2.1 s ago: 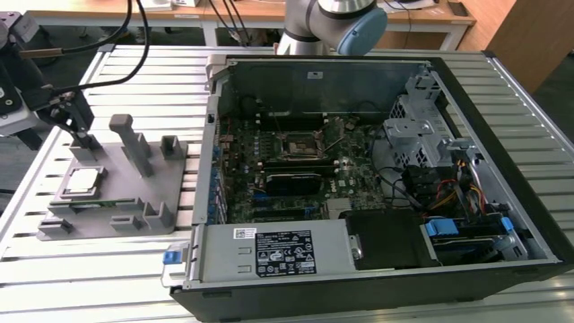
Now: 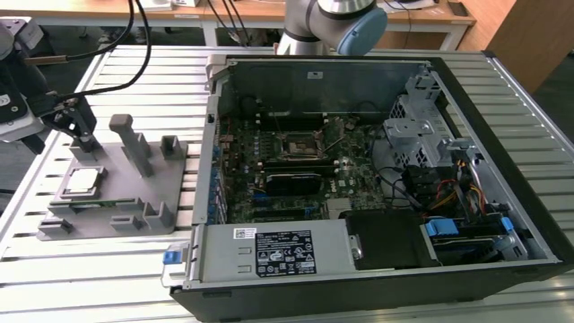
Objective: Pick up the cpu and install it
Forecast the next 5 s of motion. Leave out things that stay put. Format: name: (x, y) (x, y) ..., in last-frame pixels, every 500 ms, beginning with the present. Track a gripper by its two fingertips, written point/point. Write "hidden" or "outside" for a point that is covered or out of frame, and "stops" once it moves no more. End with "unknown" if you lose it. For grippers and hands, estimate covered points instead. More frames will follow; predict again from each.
gripper: (88, 156)/(45, 158) (89, 158)/(46, 159) (90, 161)/(46, 163) (91, 162)/(47, 166) (91, 164)/(47, 167) (92, 165)/(48, 168) (93, 168)/(49, 171) (94, 171)/(50, 176) (95, 173)/(52, 178) stops

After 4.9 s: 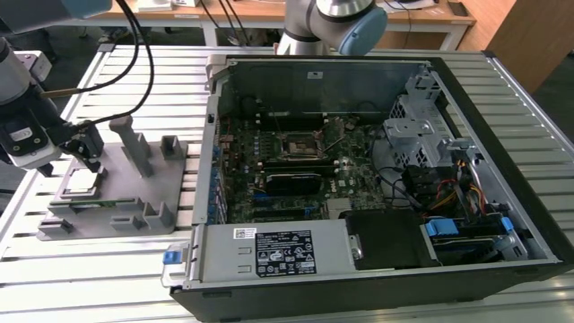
gripper: (94, 176)/(52, 180) (95, 178)/(54, 182) (96, 179)/(55, 183) (97, 181)/(57, 184) (98, 181)/(57, 184) (97, 182)/(57, 184) (96, 183)/(56, 185) (97, 184)/(57, 185) (98, 184)/(60, 185) stops

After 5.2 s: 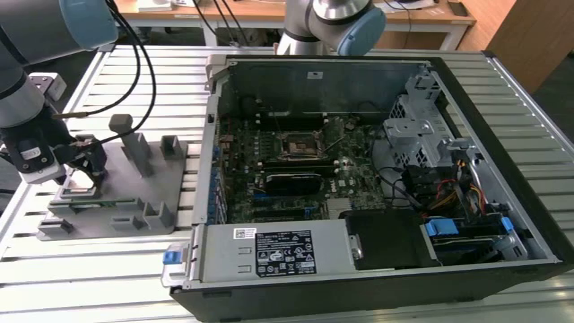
silver square CPU: (82, 181) (81, 180) (80, 179) (79, 179) (78, 178) (76, 176) (74, 174) (72, 172) (71, 170) stops
gripper: (98, 187)/(64, 188) (98, 188)/(65, 189) (97, 189)/(67, 189) (95, 188)/(69, 189) (92, 185)/(66, 186) (91, 184)/(65, 184) (90, 182)/(64, 183) (89, 180)/(62, 181) (88, 179)/(61, 179) stops

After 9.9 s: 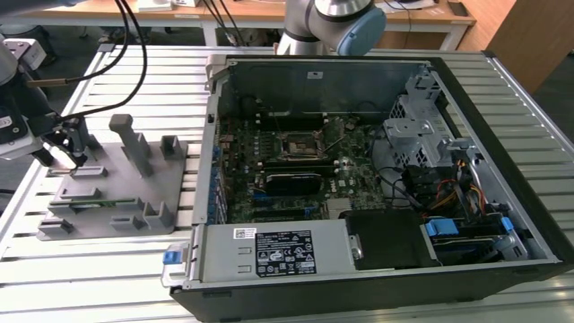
silver square CPU: (63, 161) (62, 160) (62, 159) (61, 158) (59, 156) (57, 155) (55, 153) (53, 150) (50, 146) (47, 143) (42, 138)
gripper: (81, 170)/(53, 170) (80, 169)/(52, 169) (80, 168)/(51, 169) (79, 167)/(50, 167) (77, 165)/(49, 166) (76, 164)/(47, 164) (74, 162)/(45, 162) (72, 159)/(43, 159) (70, 155)/(40, 156) (67, 152)/(37, 152) (64, 147)/(33, 148)

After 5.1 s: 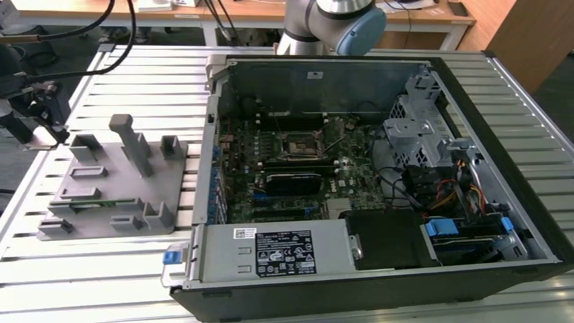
silver square CPU: (41, 137) (36, 131) (30, 124) (21, 114) (15, 107) (9, 100) (9, 97) (11, 95) (10, 90) (9, 86) (14, 85)
gripper: (63, 146)/(32, 146) (59, 140)/(27, 140) (53, 133)/(21, 133) (46, 123)/(12, 123) (39, 115)/(5, 115) (35, 109)/outside (36, 107)/(1, 107) (42, 107)/(6, 106) (39, 101)/(3, 101) (37, 97)/outside (41, 96)/(4, 96)

